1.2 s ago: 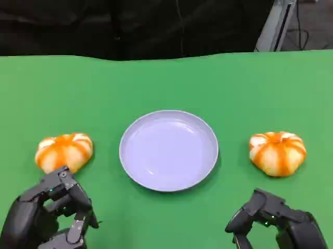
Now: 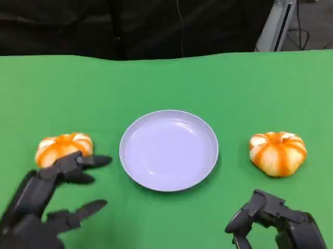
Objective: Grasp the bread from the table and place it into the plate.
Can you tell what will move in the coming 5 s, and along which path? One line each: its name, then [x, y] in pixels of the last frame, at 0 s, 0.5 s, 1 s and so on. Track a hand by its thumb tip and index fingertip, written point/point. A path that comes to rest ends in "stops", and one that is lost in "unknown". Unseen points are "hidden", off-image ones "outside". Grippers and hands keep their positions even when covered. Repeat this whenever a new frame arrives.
orange striped bread roll: [64, 154] [64, 154] [65, 154] [67, 148] [72, 136] [94, 118] [135, 108] [165, 133] [170, 153] [170, 156] [170, 156]
left robot hand: [106, 202]/[111, 159] [81, 185]/[84, 127] [78, 173]/[80, 125] [80, 165]/[82, 132] [84, 153]/[86, 122] [102, 138]/[108, 105] [137, 127]/[149, 94] [166, 147]/[181, 113] [168, 159]/[185, 119] [159, 153]/[181, 104] [151, 146]/[162, 94]
right robot hand: [235, 233]/[226, 231] [235, 234]/[226, 232] [236, 237]/[227, 235] [235, 239]/[226, 237] [234, 240]/[225, 238] stops

